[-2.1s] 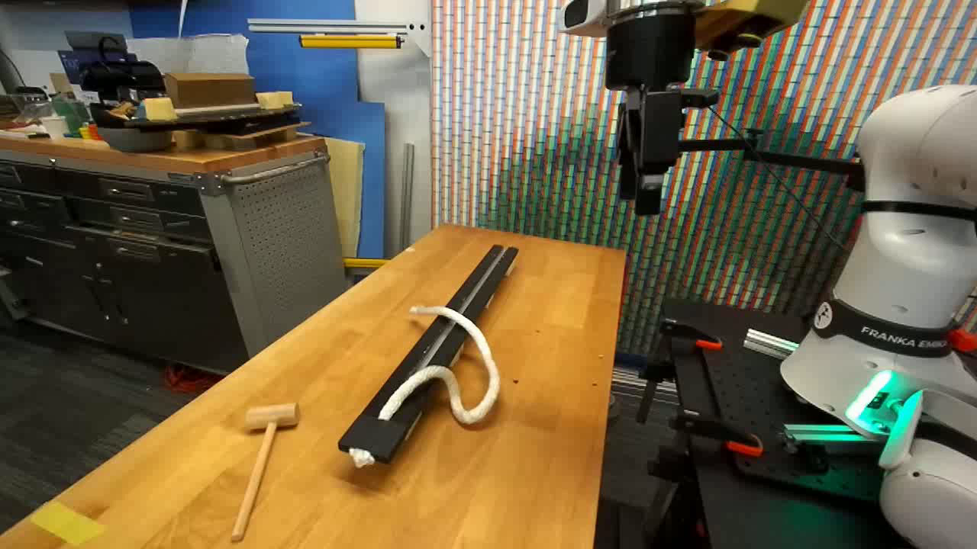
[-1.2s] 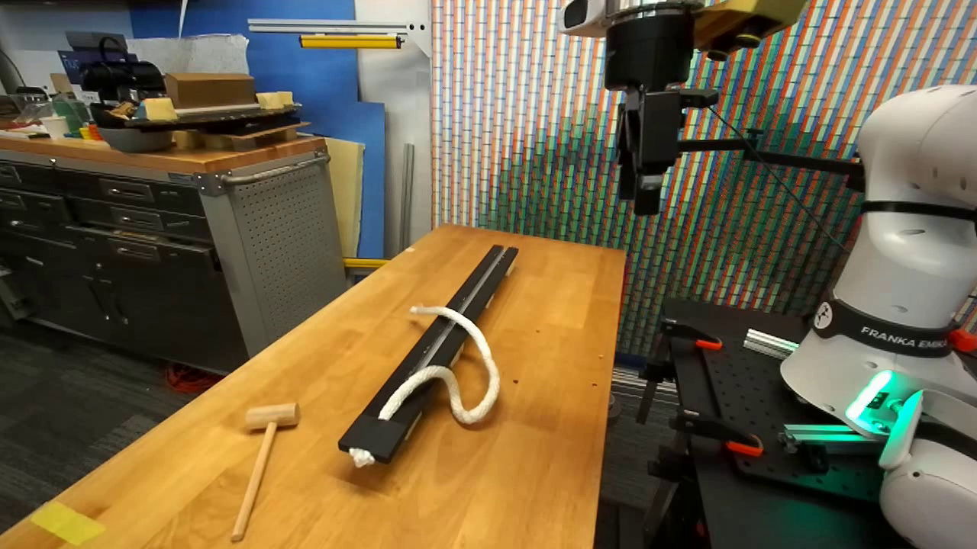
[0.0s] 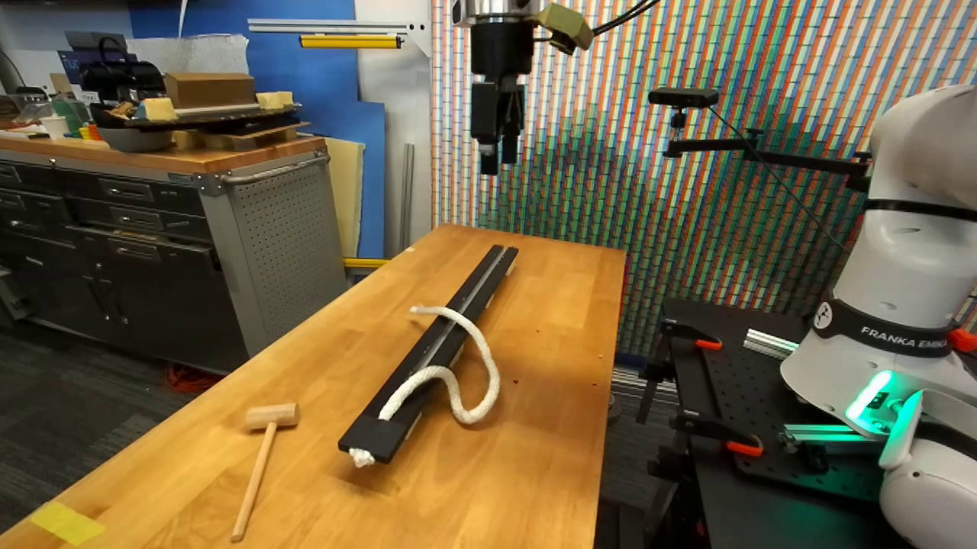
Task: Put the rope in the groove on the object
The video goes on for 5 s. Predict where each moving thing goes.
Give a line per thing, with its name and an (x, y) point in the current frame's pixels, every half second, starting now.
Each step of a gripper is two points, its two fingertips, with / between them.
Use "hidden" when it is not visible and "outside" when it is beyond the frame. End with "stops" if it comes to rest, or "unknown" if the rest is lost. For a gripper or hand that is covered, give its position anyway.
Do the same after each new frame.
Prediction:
gripper: (509, 163)/(491, 174) (463, 178)/(440, 194) (434, 203)/(408, 220) (422, 227)/(396, 246) (426, 254)/(400, 273) (430, 272)/(403, 290) (439, 286)/(413, 305) (438, 291)/(413, 310) (432, 293)/(406, 313) (436, 311)/(423, 322) (422, 305)/(419, 307)

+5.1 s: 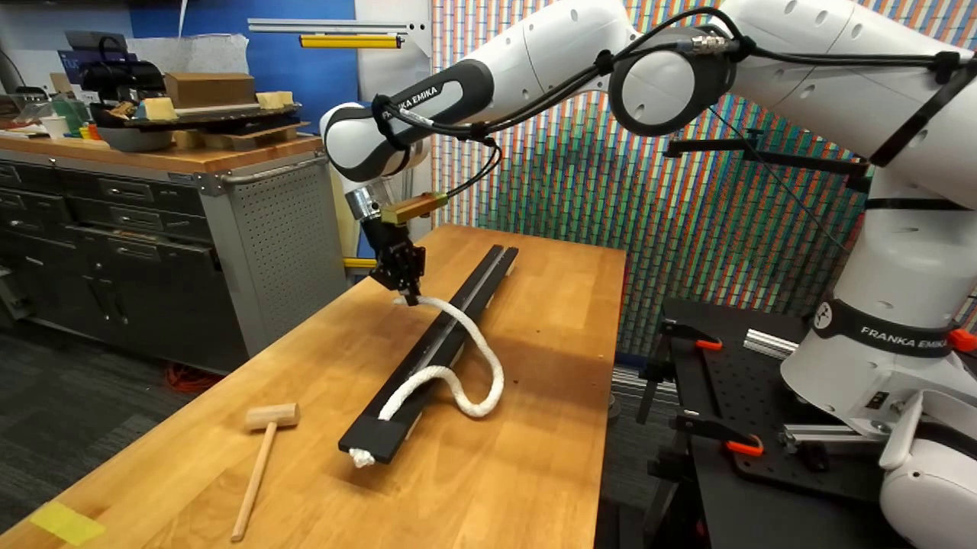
white rope: (449, 371) (446, 358) (443, 346) (450, 346) (455, 348) (456, 343) (456, 339) (456, 340) (455, 339) (452, 336) (443, 332)
gripper: (420, 302)/(417, 304) (413, 257)/(409, 258) (441, 220)/(436, 221) (478, 219)/(474, 220) (502, 236)/(498, 236) (521, 221)/(516, 221) (527, 222)/(523, 221) (525, 223)/(521, 222) (526, 216)/(521, 215) (527, 216)/(523, 215) (523, 210)/(519, 209)

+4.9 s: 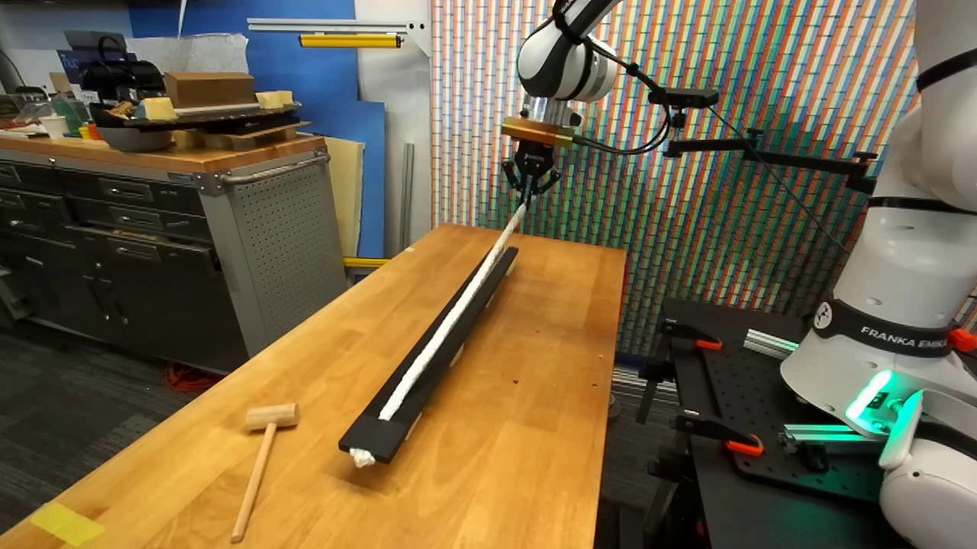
gripper: (527, 209)/(523, 209) (503, 216)/(499, 215) (495, 231)/(492, 231) (503, 244)/(499, 243) (505, 252)/(501, 251) stops

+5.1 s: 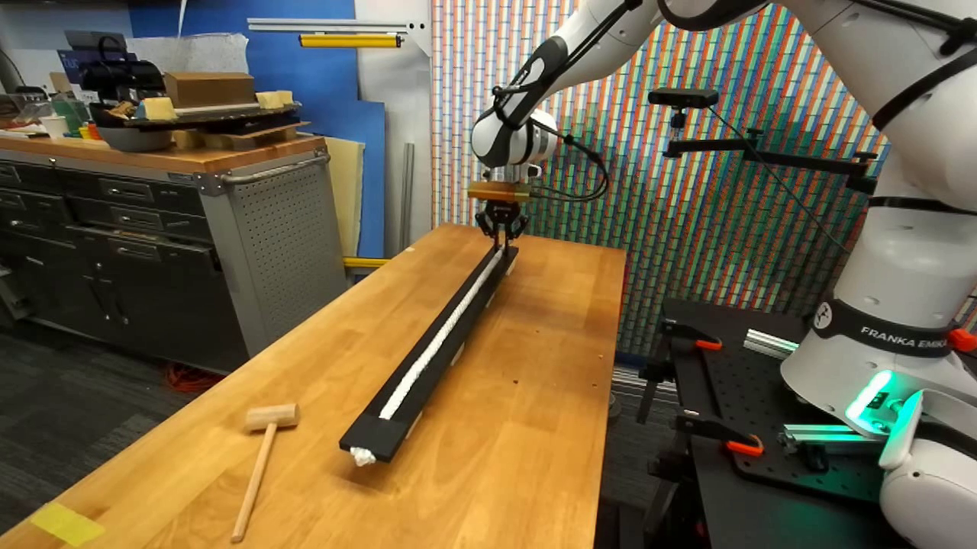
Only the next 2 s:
gripper: (507, 252)/(498, 251) (520, 243)/(493, 240) (517, 227)/(483, 225) (507, 195)/(472, 198) (515, 184)/(482, 193)

